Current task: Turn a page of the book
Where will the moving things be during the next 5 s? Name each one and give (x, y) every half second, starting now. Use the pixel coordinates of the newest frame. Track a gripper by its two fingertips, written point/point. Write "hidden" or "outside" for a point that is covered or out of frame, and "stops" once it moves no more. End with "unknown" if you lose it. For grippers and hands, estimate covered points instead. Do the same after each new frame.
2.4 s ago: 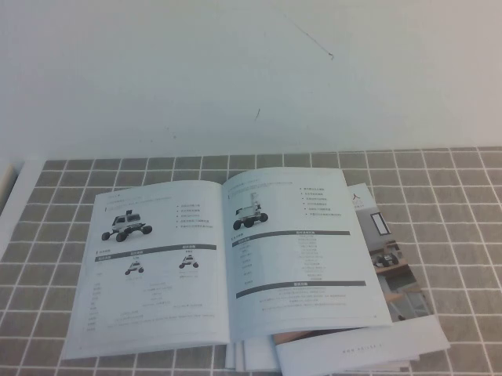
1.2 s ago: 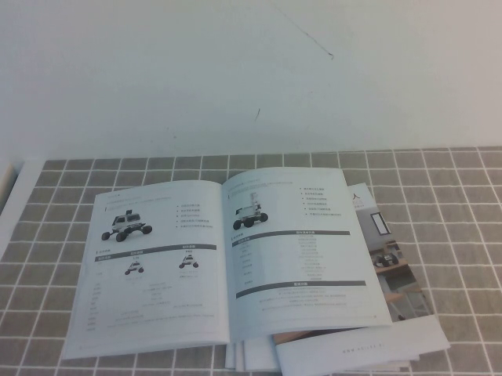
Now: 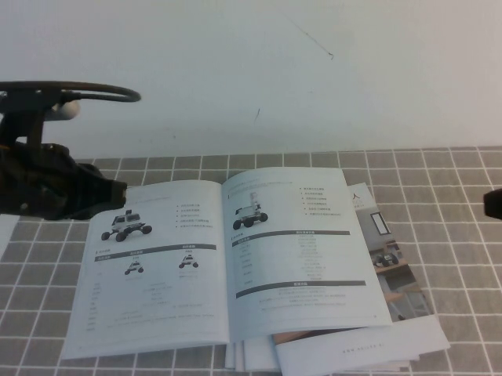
open robot catalogue: (227, 261) (227, 261) (227, 261) (227, 261) (227, 261) (223, 259) (220, 256) stops
robot's left gripper: (120, 196)/(120, 196) (159, 238)/(159, 238) (165, 267)/(165, 267) (166, 268)/(166, 268) (166, 268)/(166, 268) (166, 268)/(166, 268) (167, 266)/(167, 266) (168, 266)/(168, 266) (168, 250)/(168, 250) (167, 218)/(167, 218) (301, 248)/(301, 248)
robot's right gripper: (489, 204)/(489, 204) (368, 232)/(373, 229) (343, 237)/(364, 231) (339, 251)/(361, 250) (336, 246)/(357, 244) (329, 242)/(351, 244) (303, 206)/(321, 212) (278, 173)/(289, 185) (259, 160)/(269, 173) (232, 154)/(244, 164) (221, 164)/(234, 173)

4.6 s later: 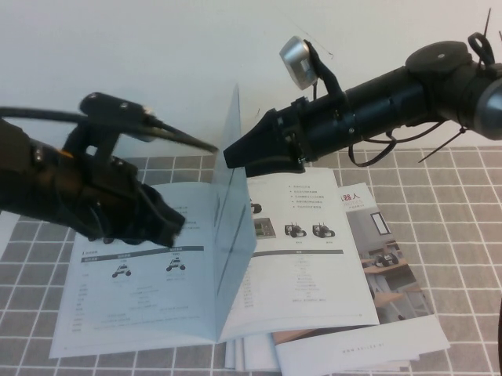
robot's left gripper: (180, 223)/(180, 223) (312, 253)/(312, 253) (281, 253)/(281, 253) (252, 258)/(252, 258) (178, 232)/(178, 232) (181, 287)/(181, 287) (182, 287)/(182, 287) (137, 147)/(137, 147) outside outside (42, 362)/(42, 362)
robot's right gripper: (228, 159)/(240, 169) (221, 164)/(234, 173) (223, 163)/(236, 170) (282, 194)/(294, 189) (303, 259)/(304, 259) (311, 261)/(311, 261) (313, 260)/(313, 260) (316, 111)/(316, 111) (427, 4)/(427, 4) outside outside

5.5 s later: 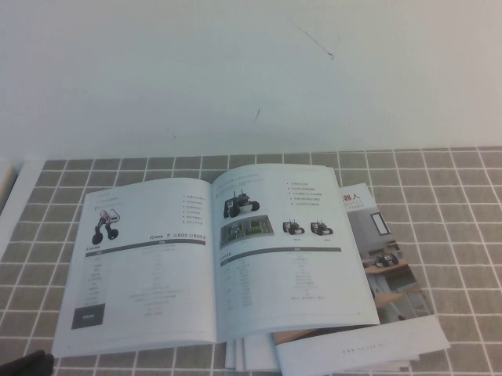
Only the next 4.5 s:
robot's left gripper: (43, 366)/(43, 366) (44, 374)/(44, 374) outside outside stops

